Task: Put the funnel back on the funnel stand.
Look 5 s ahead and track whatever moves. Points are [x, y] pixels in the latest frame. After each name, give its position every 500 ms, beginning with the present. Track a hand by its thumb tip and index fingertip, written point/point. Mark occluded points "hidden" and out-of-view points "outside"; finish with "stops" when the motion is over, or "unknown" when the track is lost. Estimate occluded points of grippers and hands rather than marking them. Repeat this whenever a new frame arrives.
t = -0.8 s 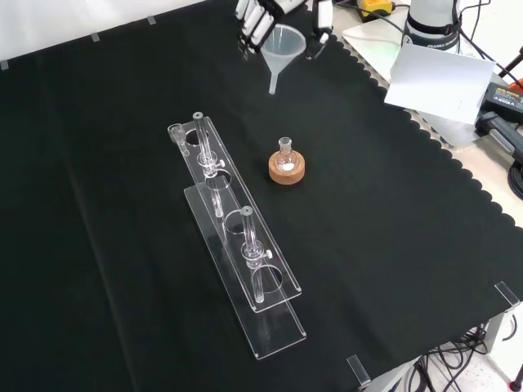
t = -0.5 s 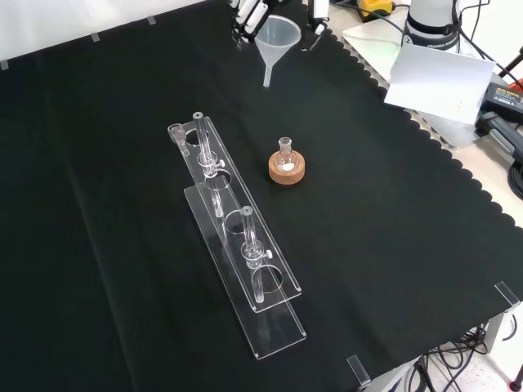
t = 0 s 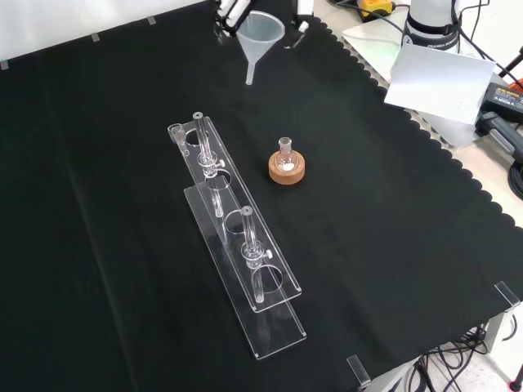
translucent plastic funnel: [259, 38] [241, 54] [223, 70] [207, 84] [200, 90] [197, 98] [197, 109] [193, 127] stops
white five-fingered robot hand: [288, 45]/[228, 41] [270, 60]/[209, 57] [252, 76]/[191, 74] [236, 90]/[174, 89] [229, 97]/[168, 96] [227, 103]/[165, 104] [226, 114]/[164, 117] [235, 119]/[152, 120] [245, 100]/[160, 96] [257, 74]/[174, 63] [270, 46]/[191, 27]

